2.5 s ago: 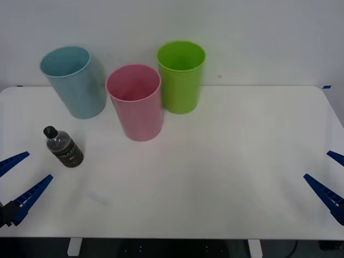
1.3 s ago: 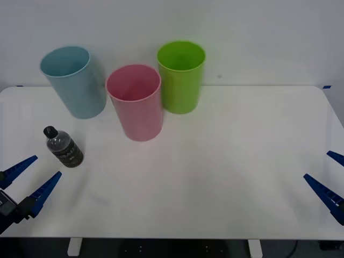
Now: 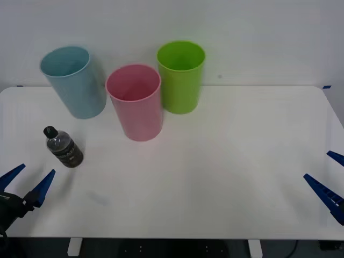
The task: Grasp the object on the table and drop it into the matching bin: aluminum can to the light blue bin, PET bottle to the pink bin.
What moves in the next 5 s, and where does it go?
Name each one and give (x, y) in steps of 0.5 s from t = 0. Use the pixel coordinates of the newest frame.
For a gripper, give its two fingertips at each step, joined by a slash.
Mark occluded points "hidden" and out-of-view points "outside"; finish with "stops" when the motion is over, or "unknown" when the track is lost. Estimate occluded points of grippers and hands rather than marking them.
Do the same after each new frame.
PET bottle of dark drink with black cap: (65, 148) (65, 148) (65, 148) (65, 148) (63, 149) (59, 149) (41, 147) (22, 146) (22, 121) (31, 89) (55, 58)
robot's left gripper: (51, 171)/(23, 166) (63, 160)/(37, 157) (73, 152)/(48, 148) (80, 146)/(55, 140) (78, 144)/(60, 140) (68, 143)/(62, 142) (55, 145)/(50, 144) (31, 141)/(24, 140) (25, 115)/(18, 115) (37, 79)/(32, 79) (66, 51)/(61, 51)

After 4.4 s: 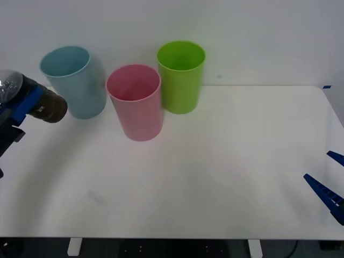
PET bottle of dark drink with black cap: (26, 96) (50, 64) (84, 49) (107, 42) (119, 41) (130, 74) (144, 106) (144, 108) stops
robot's left gripper: (35, 87)/(30, 86) (58, 54)/(53, 54) (96, 44)/(91, 44) (118, 38)/(112, 37) (129, 36)/(123, 35) (138, 37)/(115, 33) (137, 37)/(111, 33) (124, 42)/(101, 39) (101, 65)/(80, 56) (66, 94)/(46, 79) (36, 127)/(15, 107)

